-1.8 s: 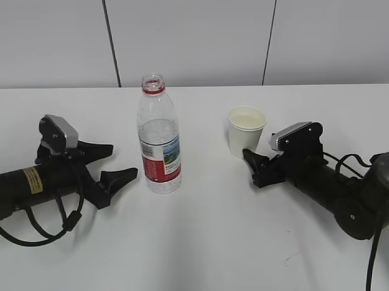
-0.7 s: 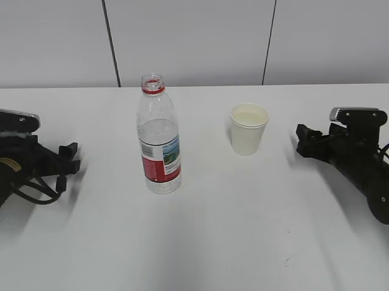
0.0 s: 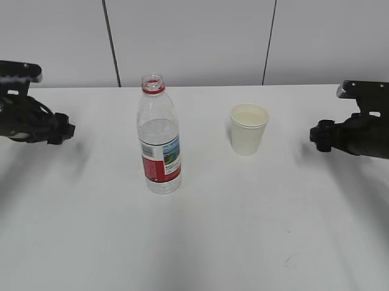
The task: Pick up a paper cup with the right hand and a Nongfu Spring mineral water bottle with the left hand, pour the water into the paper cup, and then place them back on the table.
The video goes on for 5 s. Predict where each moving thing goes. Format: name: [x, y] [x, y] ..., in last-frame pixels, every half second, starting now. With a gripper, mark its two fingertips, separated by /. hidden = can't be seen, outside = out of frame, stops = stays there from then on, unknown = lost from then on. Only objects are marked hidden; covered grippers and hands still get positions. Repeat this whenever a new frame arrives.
robot's left gripper: [39, 125]/[65, 130] [10, 108]/[37, 116] outside/[13, 130] outside/[16, 116] outside outside outside outside outside stops
robot's right gripper: [314, 134]/[344, 134] [337, 150]/[370, 149] [351, 130]/[386, 126] [351, 114]/[386, 111] [365, 129]/outside outside outside outside outside outside outside

